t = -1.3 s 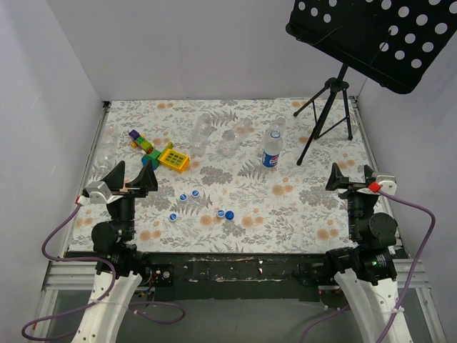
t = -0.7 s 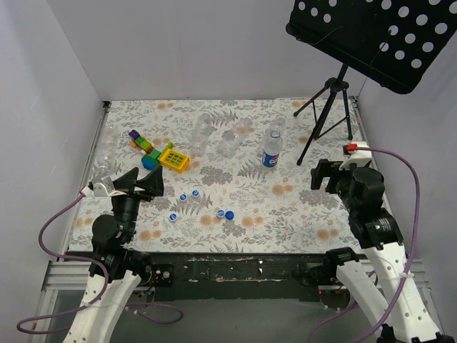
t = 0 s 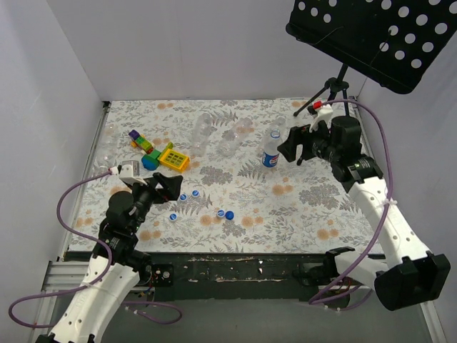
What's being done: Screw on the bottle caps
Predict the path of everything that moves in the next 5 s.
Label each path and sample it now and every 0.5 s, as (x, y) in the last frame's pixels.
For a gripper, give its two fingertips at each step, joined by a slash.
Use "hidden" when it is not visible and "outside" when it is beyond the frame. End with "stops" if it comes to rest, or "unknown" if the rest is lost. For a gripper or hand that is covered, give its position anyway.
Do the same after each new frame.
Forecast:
clear bottle with blue label: (271, 151) (268, 154) (265, 157) (261, 161) (243, 170) (226, 179) (218, 183) (217, 182) (197, 163) (179, 153) (166, 148)
robot's left gripper: (159, 177)/(181, 176) (170, 179)/(191, 183) (174, 179)/(195, 186) (186, 169)/(205, 182) (216, 153)/(227, 176) (224, 163)/(229, 191) (228, 171)/(229, 196) (228, 175)/(230, 192) (203, 151)/(216, 159) (166, 141)/(181, 141) (159, 140)/(175, 140)
robot's right gripper: (279, 147)/(298, 140) (269, 133)/(284, 127) (270, 136)/(276, 133) (263, 142)/(269, 138) (251, 154)/(255, 148) (234, 168)/(236, 160) (226, 174)/(228, 166) (226, 174)/(228, 166) (235, 172)/(250, 152) (237, 212)/(250, 195) (226, 221)/(234, 207)

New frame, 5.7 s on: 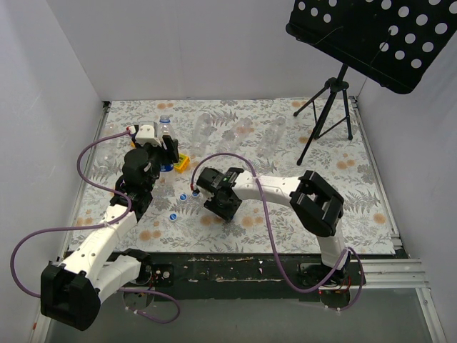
clear bottle with blue label: (166, 148) (167, 148) (185, 154) (214, 182) (221, 192) (221, 195) (222, 200) (223, 205) (224, 208) (224, 206) (220, 199)
solid blue bottle cap: hidden hidden hidden (253, 188) (253, 187) (248, 189) (247, 194) (246, 199) (246, 201) (245, 197) (240, 189)
robot's left gripper: (159, 139)/(175, 139) (160, 139)/(176, 140) (187, 144)/(200, 153) (222, 171)/(227, 188) (229, 183)/(232, 200) (231, 185)/(233, 203) (232, 189)/(233, 206) (234, 197)/(234, 214) (237, 203)/(235, 218) (235, 199)/(237, 214) (229, 189)/(234, 204)
robot's right gripper: (228, 220)/(233, 212) (229, 219)/(232, 213) (242, 206)/(246, 200) (253, 192)/(257, 185) (252, 191)/(254, 183) (248, 193)/(250, 185) (246, 195)/(248, 187) (247, 202)/(247, 194) (248, 205)/(248, 197) (247, 202)/(249, 195) (240, 191)/(244, 186)

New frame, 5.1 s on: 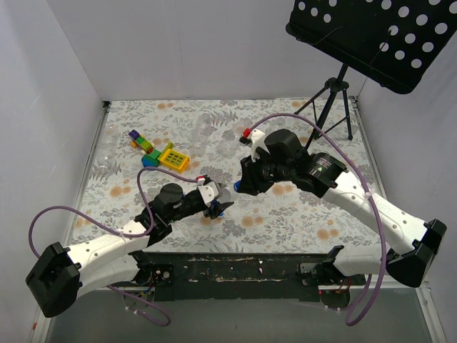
clear bottle with blue label: (219, 198) (220, 197) (224, 203) (226, 211) (225, 214) (224, 212) (220, 205) (213, 194) (216, 187) (227, 198) (228, 199)
solid blue bottle cap: (239, 186) (238, 183) (241, 189) (241, 195) (243, 196) (242, 192) (236, 188) (231, 177) (235, 171) (242, 180) (243, 181)
robot's left gripper: (227, 187)/(234, 202) (227, 185)/(234, 199) (235, 196)/(236, 210) (238, 205)/(235, 219) (239, 209)/(236, 221) (237, 205)/(235, 218) (231, 196)/(233, 209) (221, 181)/(228, 195) (227, 174)/(233, 188) (237, 189)/(238, 203) (239, 189)/(240, 203)
robot's right gripper: (238, 188)/(243, 184) (236, 184)/(241, 180) (240, 192)/(242, 185) (241, 199)/(241, 191) (244, 199)/(243, 190) (243, 197)/(242, 189) (236, 190)/(238, 184) (230, 180)/(234, 176) (241, 173)/(253, 157) (247, 183)/(250, 161) (246, 189)/(245, 170)

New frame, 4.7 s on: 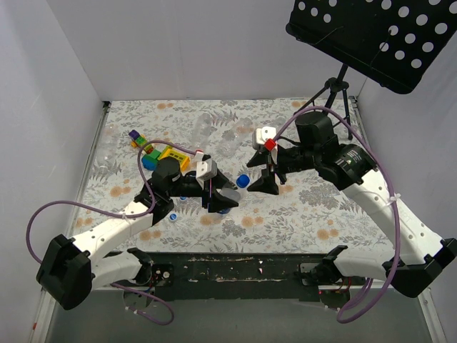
clear bottle with blue label: (228, 199) (228, 199) (227, 196) (219, 189) (213, 174) (219, 192) (222, 200) (222, 201) (219, 194) (208, 186) (206, 176)
solid blue bottle cap: (243, 181) (244, 181) (243, 177) (236, 173) (229, 157) (237, 174) (239, 182) (239, 184) (237, 180) (233, 180) (226, 158)
robot's left gripper: (238, 189)/(239, 203) (239, 190)/(239, 204) (238, 187)/(239, 200) (220, 174)/(229, 186) (214, 162)/(224, 174) (232, 186)/(233, 199) (234, 192)/(232, 206) (233, 193)/(232, 207) (229, 183)/(233, 198) (213, 176)/(222, 188) (209, 159)/(220, 171)
robot's right gripper: (247, 187)/(247, 166) (244, 187)/(243, 174) (244, 184)/(244, 176) (235, 176)/(239, 172) (236, 179)/(245, 165) (251, 189)/(252, 166) (245, 190)/(241, 172) (239, 189)/(237, 180) (238, 183)/(239, 176) (233, 183)/(237, 180) (238, 177)/(252, 164)

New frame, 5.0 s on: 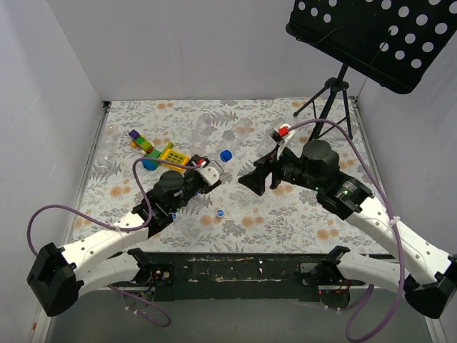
clear bottle with blue label: (206, 175) (221, 191) (226, 202) (226, 203) (222, 193) (216, 188) (217, 191) (227, 202) (231, 206) (231, 206) (228, 203)
solid blue bottle cap: (226, 156) (243, 180) (246, 191) (246, 193) (242, 181) (239, 177) (241, 181) (247, 192) (251, 197) (251, 196) (248, 192)
robot's left gripper: (209, 159)/(220, 170) (230, 182)/(234, 196) (236, 194)/(237, 209) (237, 196)/(238, 211) (231, 182)/(235, 196) (219, 175)/(227, 187) (224, 174)/(231, 188) (239, 196)/(241, 211) (241, 200)/(241, 215) (241, 200)/(241, 214) (237, 193)/(240, 207)
robot's right gripper: (239, 177)/(254, 163) (251, 194)/(255, 166) (250, 199)/(248, 181) (248, 198)/(246, 186) (242, 185)/(244, 177) (239, 183)/(243, 179) (244, 178)/(254, 160) (254, 201)/(254, 179) (251, 204)/(250, 189) (249, 202)/(248, 191) (245, 194)/(246, 186)

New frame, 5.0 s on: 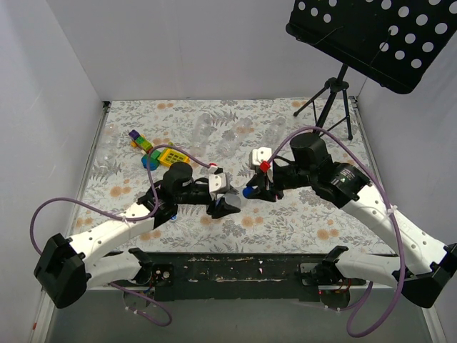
clear bottle with blue label: (228, 204) (219, 197) (219, 188) (225, 197) (228, 203) (228, 203) (229, 201) (225, 193) (246, 175) (279, 157) (321, 156)
solid blue bottle cap: (248, 192) (243, 188) (239, 176) (244, 188) (246, 195) (246, 195) (246, 192) (242, 179) (259, 160) (286, 141) hidden
robot's left gripper: (238, 193)/(240, 208) (227, 183)/(234, 197) (225, 175)/(233, 189) (239, 190)/(241, 206) (241, 197)/(241, 212) (241, 197)/(241, 212) (241, 194)/(242, 209) (233, 177)/(240, 192) (221, 163)/(238, 186) (200, 150)/(223, 163) (181, 145)/(206, 150)
robot's right gripper: (246, 195)/(246, 186) (241, 187)/(245, 181) (249, 180)/(258, 161) (252, 197)/(255, 175) (247, 200)/(246, 185) (246, 202)/(244, 189) (244, 197)/(243, 188) (239, 181)/(241, 172) (245, 170)/(248, 163) (286, 143)/(293, 139) (327, 141)/(335, 139)

